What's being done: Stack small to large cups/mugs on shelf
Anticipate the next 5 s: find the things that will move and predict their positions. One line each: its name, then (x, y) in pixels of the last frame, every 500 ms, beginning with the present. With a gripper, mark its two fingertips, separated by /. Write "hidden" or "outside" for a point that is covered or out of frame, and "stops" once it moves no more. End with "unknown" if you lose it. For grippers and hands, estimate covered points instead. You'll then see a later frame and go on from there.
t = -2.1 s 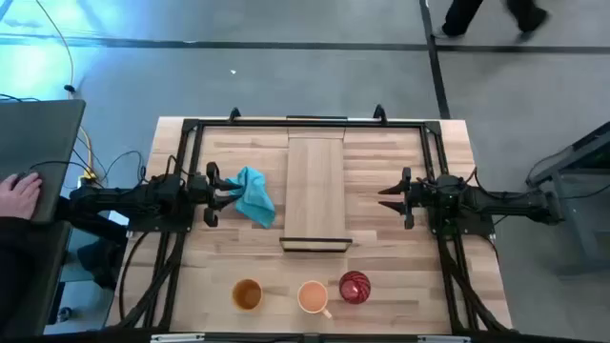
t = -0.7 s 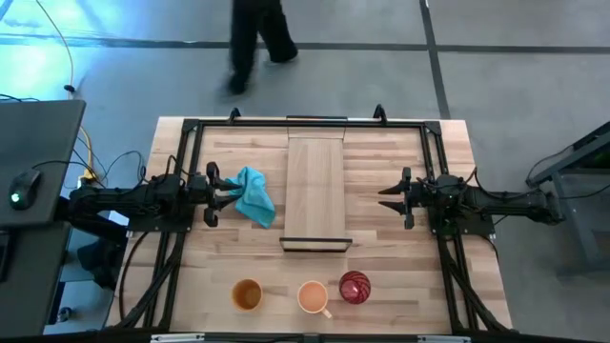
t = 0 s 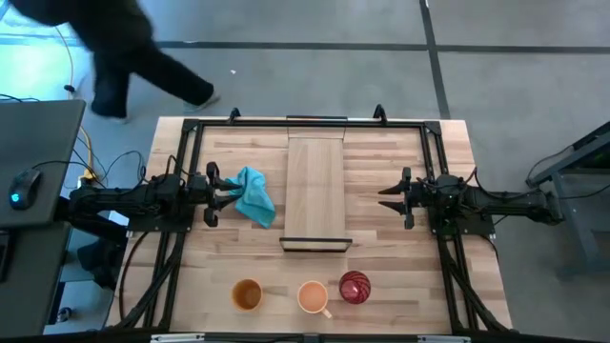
robot's left gripper: (242, 188)/(242, 196) (242, 188)/(242, 196) (241, 193)/(240, 200) (237, 189)/(235, 195) (238, 191)/(235, 196) (238, 186)/(236, 190) (230, 205)/(224, 209) (219, 209)/(211, 212) (212, 209)/(203, 215) (269, 240)/(262, 248) (304, 259)/(299, 267)
robot's right gripper: (378, 202)/(378, 194) (378, 202)/(378, 194) (378, 202)/(378, 194) (381, 196)/(380, 189) (383, 184)/(381, 181) (382, 185)/(381, 181) (380, 184)/(380, 180) (382, 174)/(383, 171) stops

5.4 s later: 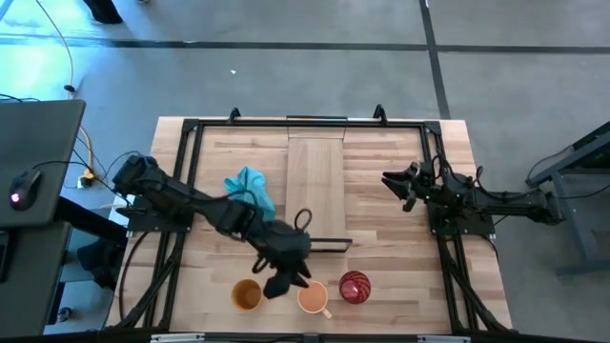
robot's left gripper: (310, 281)/(308, 289) (300, 274)/(302, 282) (302, 284)/(307, 289) (301, 284)/(307, 289) (295, 274)/(301, 279) (285, 290)/(292, 295) (289, 291)/(296, 295) (301, 289)/(308, 293) stops

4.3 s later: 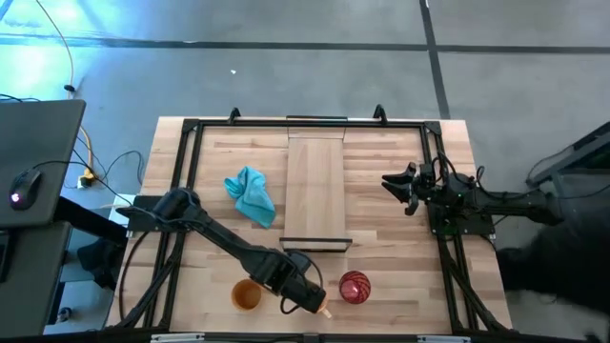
peach mug with handle: (314, 297) (314, 297) (314, 297) (315, 298) (316, 299) (316, 299) (319, 298) (323, 290) (324, 266) (321, 219) (317, 173)
robot's left gripper: (297, 289)/(304, 293) (299, 286)/(306, 291) (299, 284)/(306, 289) (301, 285)/(307, 290) (303, 287)/(307, 291) (306, 291)/(306, 292) (307, 287)/(307, 287) (308, 277)/(308, 277) (310, 260)/(310, 260) (306, 233)/(306, 233) (304, 169)/(304, 169)

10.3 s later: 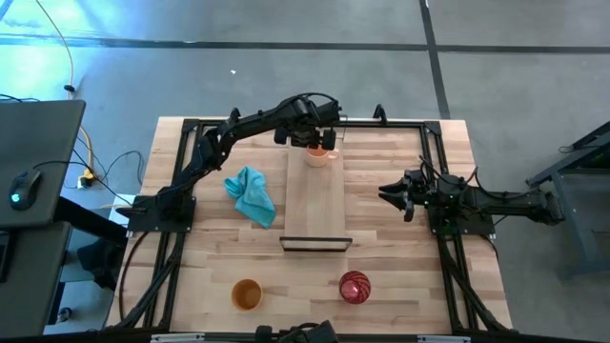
robot's left gripper: (305, 145)/(310, 146) (301, 146)/(310, 147) (299, 146)/(307, 148) (299, 144)/(307, 146) (301, 130)/(310, 132) (301, 138)/(306, 146) (287, 200)/(286, 211) (274, 237)/(272, 249) (269, 242)/(270, 255) (270, 250)/(272, 263) (278, 263)/(281, 276)
robot's right gripper: (378, 194)/(378, 189) (378, 194)/(378, 189) (378, 194)/(378, 189) (378, 194)/(378, 189) (378, 195)/(378, 190) (382, 199)/(379, 195) (390, 188)/(386, 185) (404, 185)/(400, 179) (410, 200)/(407, 194) (404, 221)/(401, 214) (406, 238)/(401, 231)

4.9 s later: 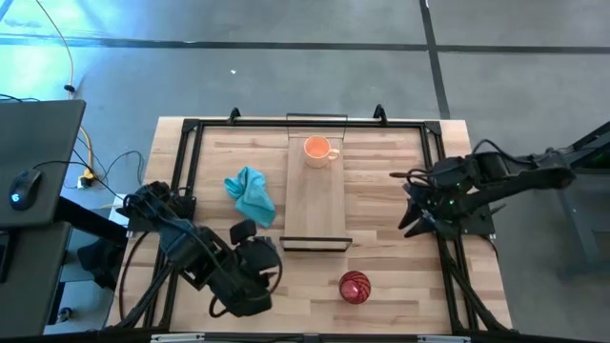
robot's left gripper: (274, 261)/(277, 273) (290, 262)/(293, 274) (303, 249)/(307, 261) (278, 263)/(280, 276) (268, 278)/(268, 292) (269, 276)/(270, 289) stops
robot's right gripper: (406, 237)/(401, 230) (395, 239)/(390, 232) (382, 243)/(380, 235) (381, 243)/(379, 236) (379, 267)/(379, 260) (367, 284)/(369, 277) (366, 279)/(369, 273) (365, 276)/(369, 270) (364, 283)/(367, 277) stops

